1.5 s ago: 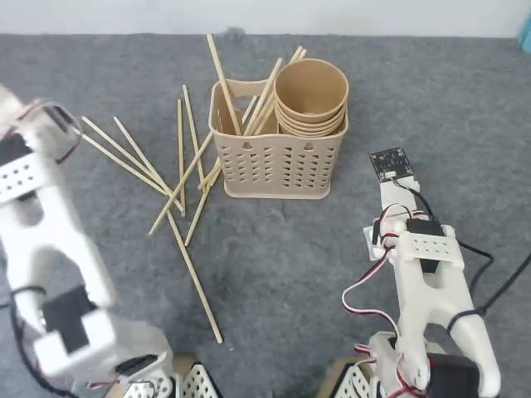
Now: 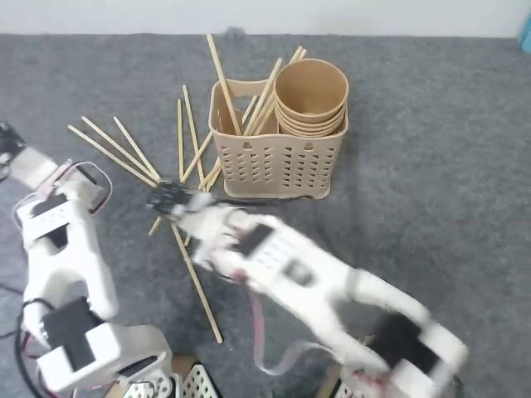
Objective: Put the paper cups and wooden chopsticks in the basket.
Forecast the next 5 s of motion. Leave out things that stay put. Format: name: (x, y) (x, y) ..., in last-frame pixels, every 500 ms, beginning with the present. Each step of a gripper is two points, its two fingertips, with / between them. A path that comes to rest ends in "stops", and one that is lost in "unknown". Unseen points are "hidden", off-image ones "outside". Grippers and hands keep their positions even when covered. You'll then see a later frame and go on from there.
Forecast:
wooden chopstick: (193, 276) (193, 276) (193, 276) (194, 277) (198, 283) (202, 288) (208, 300) stops
left gripper: (73, 197)/(87, 180) (68, 197)/(82, 180) (64, 197)/(77, 181) (59, 197)/(73, 181) (58, 197)/(71, 182) (57, 197)/(69, 182) (56, 197)/(68, 182) (56, 197)/(68, 182) (51, 201)/(63, 186) (46, 201)/(57, 187) (46, 199)/(57, 185)
right gripper: (209, 255)/(219, 245) (200, 259)/(211, 248) (190, 263)/(204, 251) (182, 265)/(197, 253) (181, 262)/(192, 254) (180, 260)/(187, 254) (179, 266)/(186, 260) (201, 255)/(213, 243) (201, 260)/(217, 245) (191, 273)/(207, 258) (184, 284)/(199, 268)

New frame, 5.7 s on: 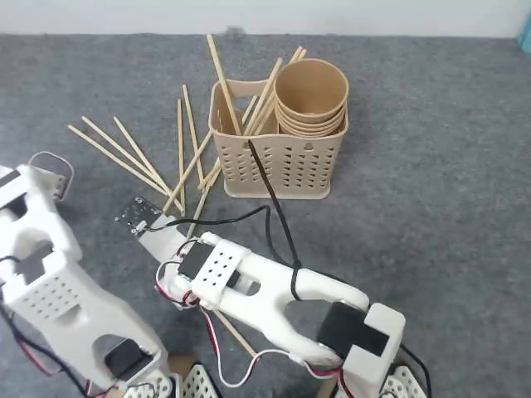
wooden chopstick: (207, 303) (211, 303) (224, 305) (220, 278) (239, 159) (259, 40) (257, 55) (256, 93) (246, 113) (233, 127) (228, 133)
left gripper: (43, 203)/(54, 189) (33, 212)/(43, 198) (42, 205)/(53, 191) (64, 191)/(77, 174) (72, 187)/(86, 171) (80, 184)/(95, 167) (81, 184)/(95, 167) (83, 184)/(97, 167) (80, 176)/(94, 159) (75, 166)/(89, 148) (79, 154)/(94, 136)
right gripper: (181, 290)/(195, 275) (184, 280)/(189, 275) (187, 275)/(192, 271) (211, 271)/(216, 267) (238, 138)/(247, 135) (265, 4)/(278, 3) (260, 13)/(272, 11) (264, 23)/(294, 21) (265, 30)/(289, 28) (264, 36)/(276, 35) (254, 40)/(262, 39)

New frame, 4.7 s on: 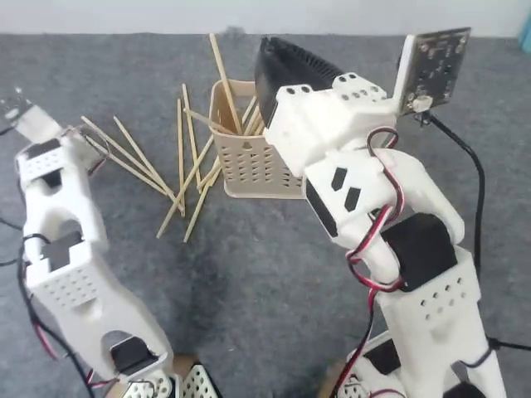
wooden chopstick: (119, 162) (119, 162) (119, 162) (119, 162) (118, 165) (116, 167) (113, 166) (102, 148) (99, 138) (125, 133) (170, 75)
left gripper: (73, 162)/(87, 144) (80, 151)/(95, 134) (78, 151)/(92, 135) (80, 149)/(93, 134) (84, 149)/(93, 138) (88, 149)/(94, 143) (88, 145)/(91, 142) (73, 124)/(77, 122) (65, 106)/(69, 103) (85, 85)/(90, 82) (139, 2)/(144, 0)
right gripper: (264, 39)/(271, 37) (250, 41)/(258, 40) (246, 44)/(255, 43) (246, 44)/(254, 43) (242, 46)/(250, 45) (238, 48)/(247, 47) (235, 50)/(245, 48) (239, 50)/(248, 49) (241, 51)/(250, 49) (243, 51)/(252, 50) (265, 65)/(274, 63)

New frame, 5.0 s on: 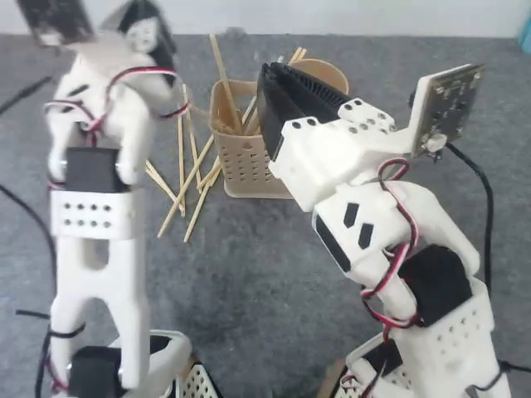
wooden chopstick: (228, 133) (228, 133) (228, 133) (230, 133) (231, 134) (233, 135) (233, 135) (229, 129) (221, 116) (225, 126) (227, 130)
wooden chopstick: (170, 75) (226, 37) (232, 68) (228, 80) (222, 87) (217, 94) (217, 94) (217, 90) (217, 82) (218, 89) (218, 92)
left gripper: (139, 2)/(144, 0) (207, 0)/(213, 0) (221, 9)/(227, 9) (184, 50)/(195, 45) (135, 100)/(152, 88) (86, 149)/(109, 130) (75, 152)/(94, 133) (70, 154)/(86, 135) (70, 154)/(86, 135) (92, 153)/(113, 135) (111, 152)/(133, 135)
right gripper: (265, 65)/(274, 63) (249, 77)/(257, 75) (251, 83)/(259, 81) (227, 133)/(238, 128) (196, 193)/(210, 184) (165, 254)/(183, 241) (180, 235)/(198, 228) (188, 224)/(205, 220) (190, 221)/(204, 218) (181, 250)/(196, 242) (179, 259)/(194, 250)

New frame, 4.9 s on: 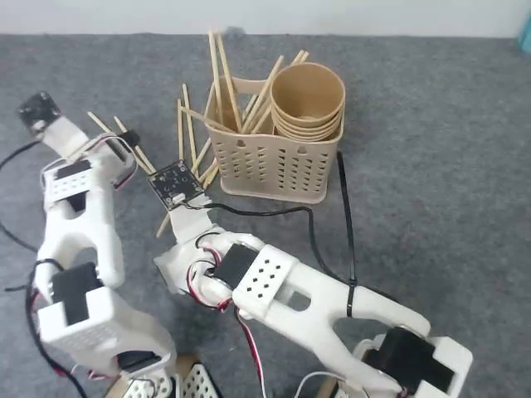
wooden chopstick: (133, 156) (133, 156) (119, 163) (117, 171) (116, 166) stops
wooden chopstick: (149, 164) (149, 164) (128, 175) (124, 181) (110, 142) (154, 93) (199, 52) (203, 33) (224, 42) (227, 81) (240, 93)
wooden chopstick: (184, 186) (184, 186) (189, 178) stops
left gripper: (111, 150)/(134, 133) (109, 161)/(129, 145) (103, 155)/(111, 149) (100, 155)/(104, 152) (85, 114)/(90, 111) (133, 51)/(138, 49) (183, 0)/(188, 0) (188, 0)/(193, 0) (208, 0)/(215, 0) (179, 0)/(203, 0) (131, 43)/(164, 30)
right gripper: (178, 262)/(193, 253) (183, 247)/(197, 239) stops

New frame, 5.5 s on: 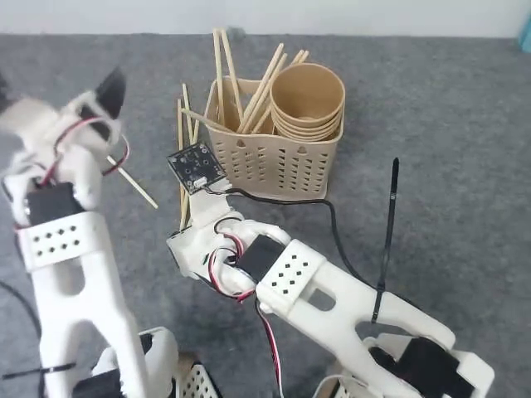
wooden chopstick: (116, 166) (116, 166) (116, 166) (112, 160) (105, 151) (91, 117) (133, 12) (212, 43) (241, 75) (258, 95) (258, 95)
left gripper: (81, 97)/(120, 68) (87, 135)/(113, 114) (92, 154)/(108, 139) (90, 149)/(101, 139) (83, 134)/(90, 128) (75, 101)/(79, 98) (98, 0)/(103, 0) (179, 0)/(185, 0) (141, 2)/(164, 0) (98, 47)/(127, 34) (92, 121)/(107, 105)
right gripper: (182, 245)/(195, 237) (182, 243)/(195, 235) (181, 241)/(194, 234) (181, 241)/(194, 234) (181, 241)/(194, 234) (181, 241)/(194, 234) (181, 241)/(194, 234) (185, 235)/(198, 228) (185, 235)/(198, 228) (185, 235)/(198, 228) (185, 229)/(199, 223)

